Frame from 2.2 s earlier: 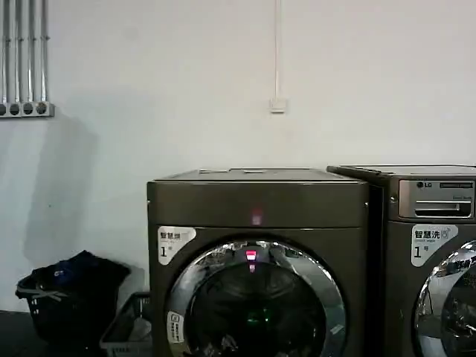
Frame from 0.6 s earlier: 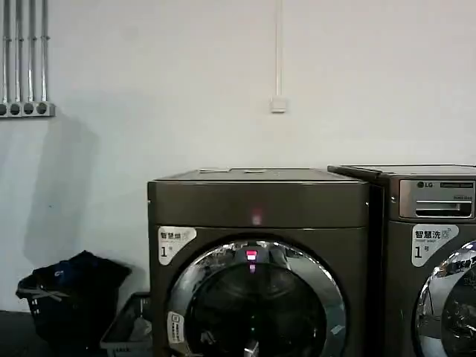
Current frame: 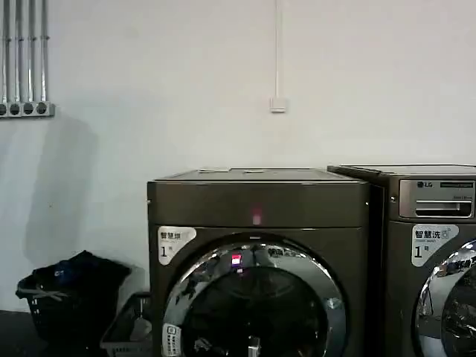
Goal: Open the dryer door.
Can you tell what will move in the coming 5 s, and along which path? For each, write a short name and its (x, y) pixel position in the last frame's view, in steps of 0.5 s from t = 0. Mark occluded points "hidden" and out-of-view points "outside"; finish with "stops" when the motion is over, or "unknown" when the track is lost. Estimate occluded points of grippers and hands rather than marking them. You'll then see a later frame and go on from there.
round chrome-rimmed dryer door: (254, 321) (252, 326) (251, 332) (255, 337) (261, 340) (268, 343) (270, 344) (271, 344) (273, 345) (280, 346) (296, 349)

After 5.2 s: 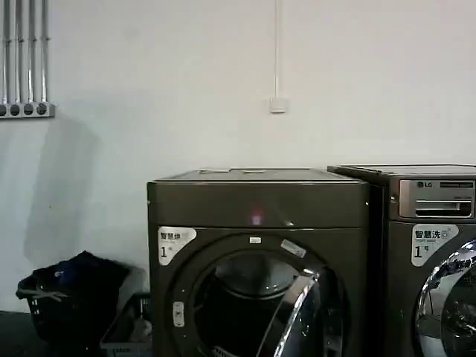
round chrome-rimmed dryer door: (303, 350) (319, 351) (335, 353) (362, 352) (391, 350) (403, 348) (410, 346) (416, 344) stops

